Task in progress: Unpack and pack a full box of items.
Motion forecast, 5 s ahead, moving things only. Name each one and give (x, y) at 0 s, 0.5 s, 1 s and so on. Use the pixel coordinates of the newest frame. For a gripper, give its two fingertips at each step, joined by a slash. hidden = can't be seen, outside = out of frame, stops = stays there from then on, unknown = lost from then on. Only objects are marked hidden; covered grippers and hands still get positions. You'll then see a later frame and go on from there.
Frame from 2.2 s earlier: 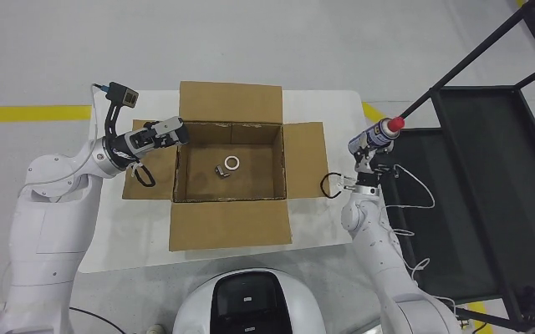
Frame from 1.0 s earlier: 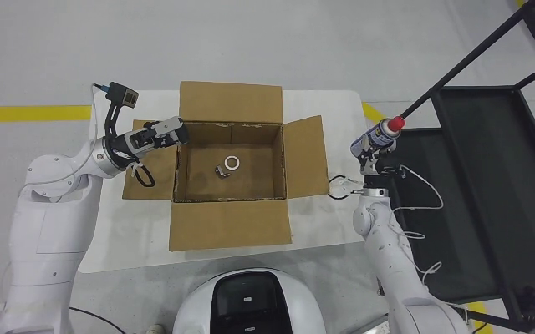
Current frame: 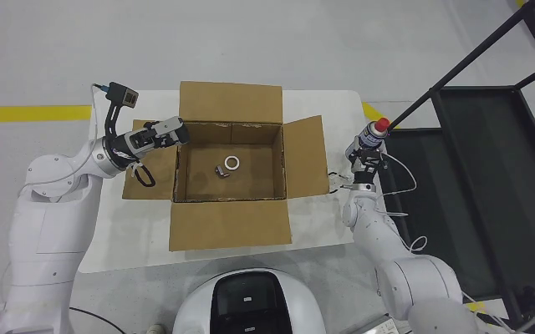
blue spray can with red cap: (366, 140) (364, 143) (362, 145) (360, 146) (360, 147) (360, 148) (361, 149) (360, 153) (357, 158) (358, 164) (358, 167)
robot's right gripper: (355, 135)/(373, 138) (353, 137)/(371, 139) (358, 131)/(378, 132) (351, 143)/(370, 138) (347, 147)/(365, 145) (349, 146)/(367, 143) (349, 146)/(366, 144) (349, 150)/(366, 148) (345, 155)/(363, 153) (338, 162)/(376, 158) (345, 162)/(386, 154)

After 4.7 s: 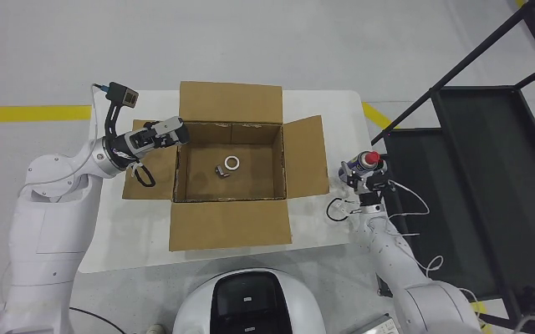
robot's right gripper: (340, 162)/(379, 157) (349, 161)/(393, 152) (359, 151)/(411, 141) (360, 150)/(410, 141) (360, 150)/(410, 141) (359, 150)/(410, 141) (313, 140)/(360, 111) (302, 141)/(345, 110) (302, 141)/(345, 110) (302, 141)/(345, 110) (248, 151)/(283, 114)

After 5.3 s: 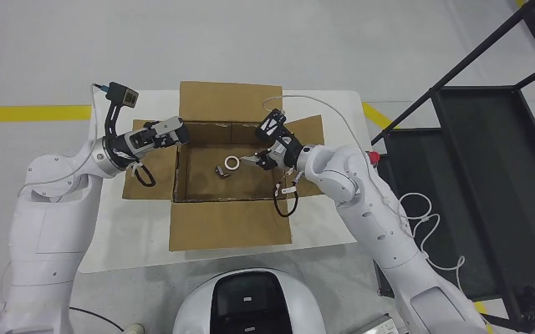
robot's left gripper: (191, 127)/(179, 122) (160, 115)/(146, 104) (145, 116)/(129, 106) stops
robot's right gripper: (240, 163)/(271, 127) (233, 166)/(264, 131) (213, 174)/(240, 139) (211, 175)/(240, 142) (221, 171)/(241, 151) (225, 166)/(238, 154) (227, 162)/(236, 156) (228, 165)/(237, 159) (230, 160)/(230, 160) (226, 154)/(227, 153) (219, 159)/(223, 154)

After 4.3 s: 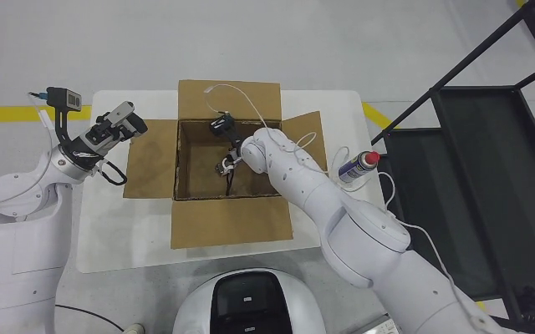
robot's left gripper: (145, 116)/(129, 106) (145, 116)/(129, 106) (142, 116)/(126, 104) (99, 115)/(74, 99) stops
robot's right gripper: (229, 153)/(230, 152) (223, 157)/(225, 156) (212, 169)/(228, 148) (209, 174)/(233, 143) (214, 178)/(237, 146) (222, 166)/(236, 151) (224, 167)/(233, 157) (227, 165)/(233, 159) (232, 159)/(232, 159) (224, 156)/(224, 156) (223, 161)/(227, 154)

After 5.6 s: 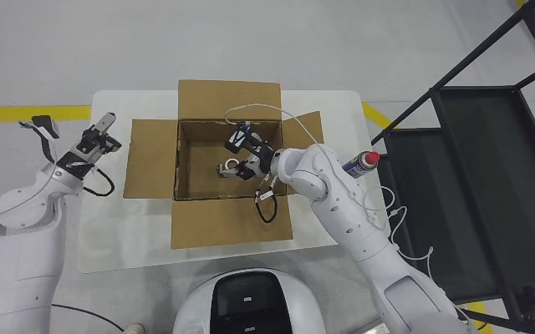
white tape roll: (232, 165) (239, 166) (241, 166) (243, 167) (244, 167) (244, 166) (244, 165) (241, 162) (236, 157) stops
open cardboard box: (229, 161) (239, 163) stops
small metal bracket: (222, 170) (230, 171) stops
robot's left gripper: (116, 135)/(112, 115) (141, 140)/(141, 122) (119, 133)/(109, 112) (99, 127)/(81, 106) stops
robot's right gripper: (222, 177)/(249, 139) (222, 177)/(249, 139) (222, 177)/(249, 139) (226, 173)/(251, 144) (234, 169)/(245, 156) (239, 168)/(248, 158) (242, 169)/(246, 165) (242, 158)/(242, 158) (236, 155)/(236, 155) stops

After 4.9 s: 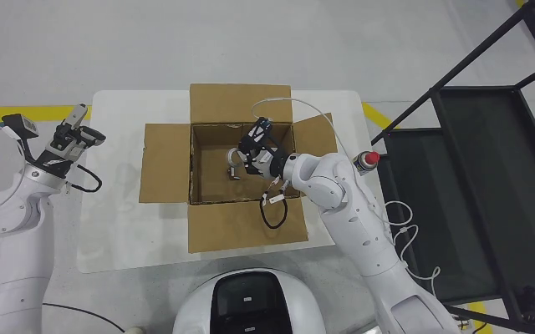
white tape roll: (235, 157) (235, 157) (241, 160) (271, 173) (302, 186) (336, 197) (352, 209) (357, 205) stops
robot's right gripper: (235, 155)/(235, 154) (235, 155)/(235, 154) (235, 155)/(235, 154) (283, 172)/(284, 171) (306, 185)/(306, 185) (321, 190)/(321, 189) (358, 209)/(358, 209) (356, 202)/(356, 202) (362, 199)/(363, 199) (357, 201)/(390, 199) (371, 197)/(405, 174)

